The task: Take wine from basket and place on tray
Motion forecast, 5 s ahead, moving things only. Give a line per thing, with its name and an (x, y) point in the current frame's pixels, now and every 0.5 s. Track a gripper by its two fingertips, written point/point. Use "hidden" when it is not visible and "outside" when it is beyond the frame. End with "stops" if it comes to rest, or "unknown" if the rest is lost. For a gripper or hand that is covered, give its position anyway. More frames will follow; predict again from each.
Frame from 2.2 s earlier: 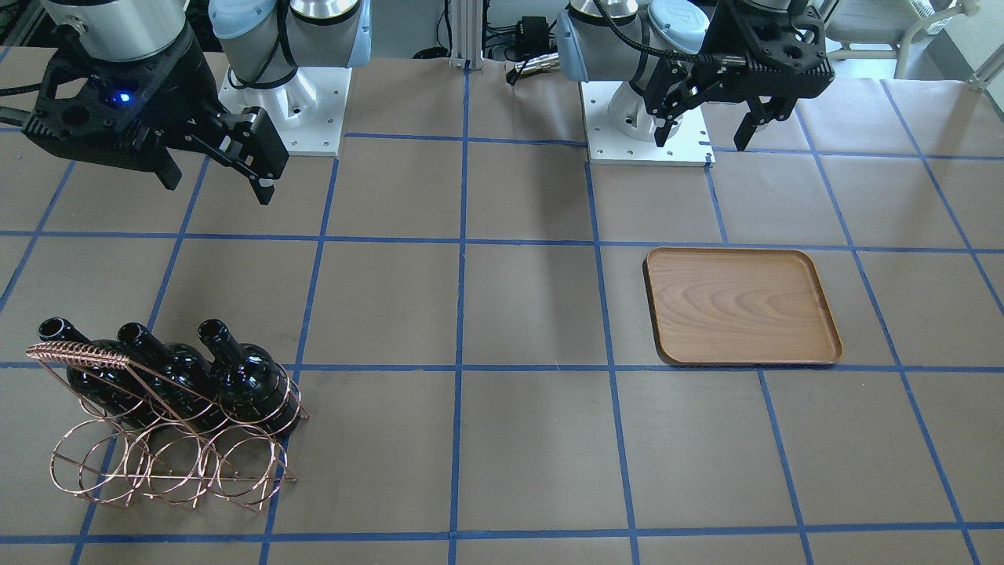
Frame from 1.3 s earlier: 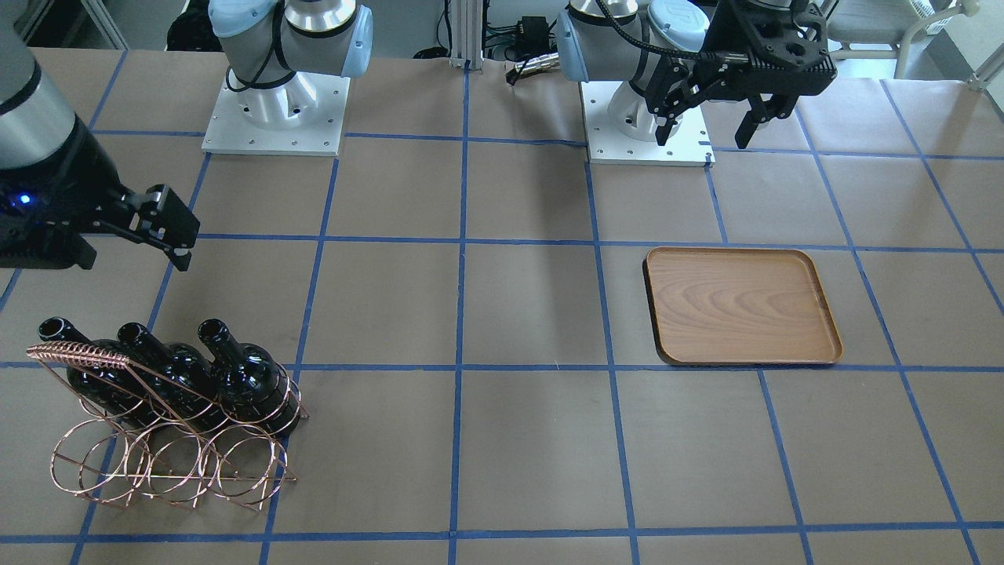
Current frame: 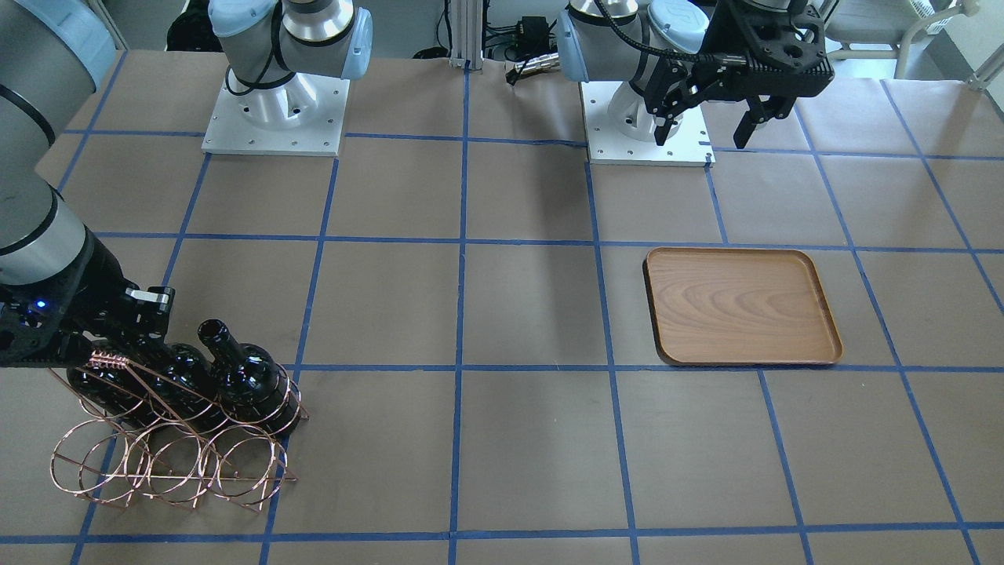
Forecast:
dark wine bottle: (179, 380) (162, 366) (240, 337) (331, 307) (422, 276) (484, 269) (502, 271) stops
robot's left gripper: (733, 146)/(660, 143) (733, 146)/(661, 143) (735, 145)/(662, 143) (738, 146)/(665, 144) (753, 148)/(681, 148) (758, 148)/(686, 148) (758, 147)/(686, 148) (756, 146)/(684, 146) (749, 155)/(678, 154) (692, 176)/(620, 171) (595, 190)/(524, 175)
robot's right gripper: (162, 344)/(124, 344) (134, 329)/(103, 328) (90, 213)/(53, 211) (240, 167)/(210, 162) (421, 207)/(396, 198) (506, 219)/(484, 209) (515, 221)/(493, 210) (529, 226)/(465, 202) (412, 219)/(334, 204) (302, 178)/(216, 174) (291, 173)/(205, 169)

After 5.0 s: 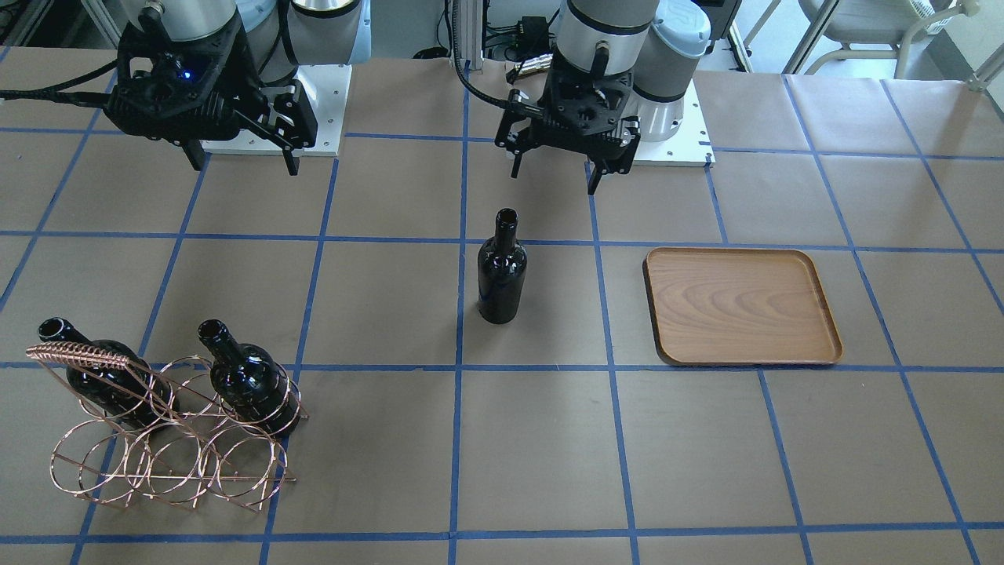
dark wine bottle: (502, 273) (502, 273) (502, 273) (502, 273) (499, 273) (500, 273) (556, 286) (648, 277) (729, 271) (744, 274) (760, 278)
robot's left gripper: (588, 191)/(518, 176) (543, 217)/(477, 202) (535, 237)/(473, 222) (530, 240)/(479, 228) (517, 239)/(489, 233) (516, 238)/(494, 232) (573, 246)/(549, 241) (673, 244)/(649, 239) (771, 229)/(748, 223) (817, 227)/(795, 221) (813, 239)/(792, 234)
robot's right gripper: (291, 174)/(205, 169) (291, 176)/(205, 172) (298, 181)/(211, 182) stops

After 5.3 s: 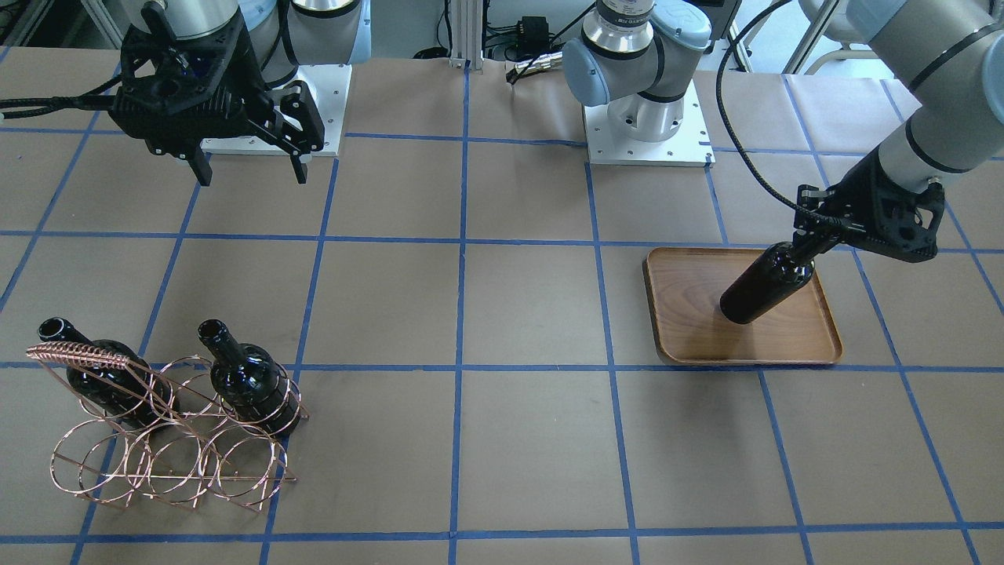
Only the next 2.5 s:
robot's left gripper: (816, 247)/(794, 242) (817, 252)/(796, 246) (843, 231)/(789, 219) (832, 182)/(764, 175) (749, 166)/(678, 165) (709, 158)/(636, 153)

